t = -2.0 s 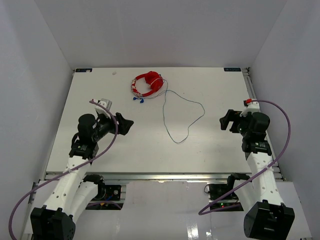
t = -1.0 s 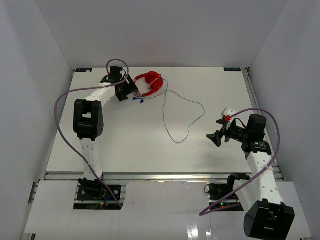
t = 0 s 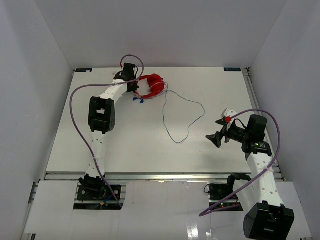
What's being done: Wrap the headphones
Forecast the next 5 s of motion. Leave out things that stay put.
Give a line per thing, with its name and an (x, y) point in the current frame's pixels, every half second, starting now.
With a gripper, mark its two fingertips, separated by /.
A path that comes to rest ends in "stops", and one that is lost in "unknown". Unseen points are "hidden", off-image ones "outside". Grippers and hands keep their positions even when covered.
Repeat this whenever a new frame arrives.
red headphones: (150, 86) (149, 88) (148, 97) (149, 92) (148, 82) (147, 75) (149, 72) (157, 86) (163, 108) (170, 124) (174, 125)
thin blue cable with earbuds: (175, 110) (174, 112) (173, 115) (173, 115) (173, 112) (172, 108) (169, 105) (170, 105) (173, 110) (176, 117) (177, 115)
robot's left gripper: (134, 90)/(134, 90) (130, 89)/(130, 89) (127, 96)/(127, 96) (126, 91)/(126, 91) (127, 81)/(127, 81) (121, 76)/(121, 76) (113, 72)/(113, 72) (133, 81)/(133, 81) (145, 102)/(145, 102) (157, 112)/(157, 112) (160, 117)/(160, 117)
robot's right gripper: (206, 136)/(215, 122) (201, 142)/(207, 125) (177, 121)/(181, 106) (173, 133)/(171, 116) (159, 135)/(156, 119) (163, 139)/(161, 128) (163, 132)/(163, 132) (182, 106)/(182, 106) (186, 93)/(186, 93) (179, 95)/(179, 95) (193, 95)/(193, 95)

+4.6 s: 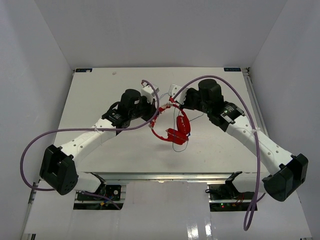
red headphones: (172, 125) (174, 125) (177, 125) (179, 111) (180, 107) (180, 110) (181, 113) (179, 106) (181, 97) (179, 88) (165, 63)
thin blue cable with earbuds: (177, 118) (177, 115) (178, 112) (180, 108) (180, 107) (181, 108) (182, 109) (182, 108) (182, 105) (180, 101) (169, 94)
robot's left gripper: (158, 112)/(158, 112) (160, 116)/(160, 116) (164, 112)/(164, 112) (165, 102)/(165, 102) (166, 98)/(166, 98) (168, 100)/(168, 100) (169, 99)/(169, 99) (169, 95)/(169, 95) (172, 90)/(172, 90) (172, 85)/(172, 85) (161, 66)/(161, 66)
robot's right gripper: (179, 95)/(179, 95) (194, 96)/(194, 96) (189, 106)/(189, 106) (183, 109)/(183, 109) (186, 108)/(186, 108) (187, 107)/(188, 107) (187, 108)/(187, 108) (186, 109)/(186, 108) (179, 109)/(180, 100) (174, 112)/(174, 101) (169, 132)/(167, 120)

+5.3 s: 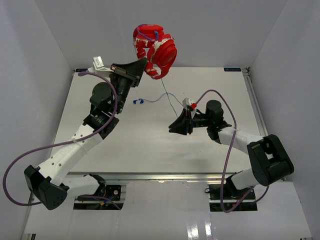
red headphones: (155, 50) (148, 52) (155, 86) (159, 97) (168, 116) (171, 127) (172, 128) (174, 117) (177, 105) (178, 96) (175, 90)
thin blue cable with earbuds: (162, 90) (153, 89) (166, 101) (167, 105) (171, 109) (175, 109) (178, 112) (176, 112) (176, 108) (175, 104) (172, 100)
robot's left gripper: (146, 58)/(146, 58) (125, 60)/(125, 60) (132, 85)/(132, 85) (139, 94)/(139, 94) (149, 108)/(149, 108) (156, 115)/(156, 115) (158, 116)/(158, 116) (159, 104)/(159, 104) (160, 98)/(160, 98) (160, 91)/(160, 91) (156, 83)/(156, 83)
robot's right gripper: (168, 131)/(168, 127) (164, 120)/(164, 120) (177, 91)/(177, 90) (174, 92)/(174, 92) (179, 81)/(179, 81) (193, 76)/(193, 76) (199, 82)/(199, 82) (186, 98)/(186, 97) (178, 106)/(180, 96) (171, 114)/(172, 103) (166, 123)/(167, 113)

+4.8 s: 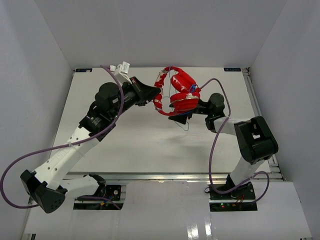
red headphones: (178, 92) (169, 87) (159, 82) (153, 81) (161, 96) (169, 110) (171, 111) (174, 103) (176, 91) (176, 81) (170, 66)
thin blue cable with earbuds: (174, 101) (168, 98) (162, 95) (158, 94) (164, 102) (169, 113) (171, 114) (171, 106) (170, 97) (171, 90) (168, 78)
robot's left gripper: (160, 89)/(160, 89) (146, 77)/(146, 77) (127, 70)/(127, 70) (128, 85)/(128, 85) (140, 95)/(140, 95) (148, 104)/(148, 104) (153, 103)/(153, 103) (155, 95)/(155, 95) (157, 80)/(157, 80) (157, 76)/(157, 76) (153, 60)/(153, 60)
robot's right gripper: (168, 117)/(169, 106) (165, 125)/(165, 122) (166, 128)/(166, 128) (179, 93)/(179, 93) (177, 91)/(177, 91) (179, 88)/(179, 88) (175, 98)/(175, 96) (172, 112)/(173, 100) (169, 114)/(168, 103) (163, 116)/(163, 103) (157, 123)/(157, 122)

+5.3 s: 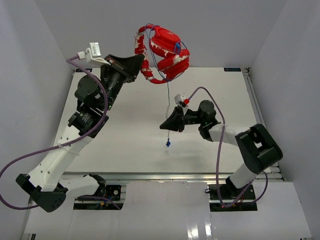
red headphones: (163, 53) (157, 70) (161, 101) (167, 120) (171, 125) (174, 125) (176, 113) (175, 102) (165, 108) (157, 115) (157, 112)
thin blue cable with earbuds: (164, 71) (166, 87) (170, 108) (173, 120) (176, 124) (176, 126) (177, 116) (175, 106) (167, 110) (162, 116) (161, 114)
robot's left gripper: (142, 54)/(142, 54) (128, 69)/(128, 69) (140, 101)/(140, 101) (150, 111)/(150, 111) (155, 114)/(155, 114) (159, 114)/(159, 114) (161, 101)/(161, 101) (156, 95)/(156, 95) (147, 109)/(147, 109) (140, 123)/(140, 123) (141, 121)/(141, 121)
robot's right gripper: (159, 127)/(159, 126) (173, 119)/(173, 119) (185, 99)/(185, 99) (190, 91)/(190, 90) (185, 96)/(185, 95) (179, 101)/(179, 101) (172, 111)/(172, 110) (170, 116)/(170, 116) (166, 124)/(166, 124) (162, 126)/(163, 126) (163, 126)/(164, 126)

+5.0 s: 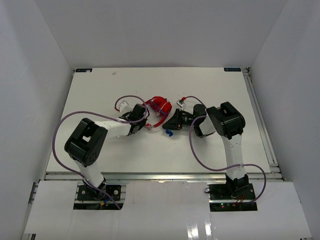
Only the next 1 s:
robot's left gripper: (141, 121)/(141, 121) (136, 125)/(147, 116) (136, 111)/(151, 109)
robot's right gripper: (162, 125)/(163, 126) (175, 116)/(181, 115) (197, 110)/(210, 101)

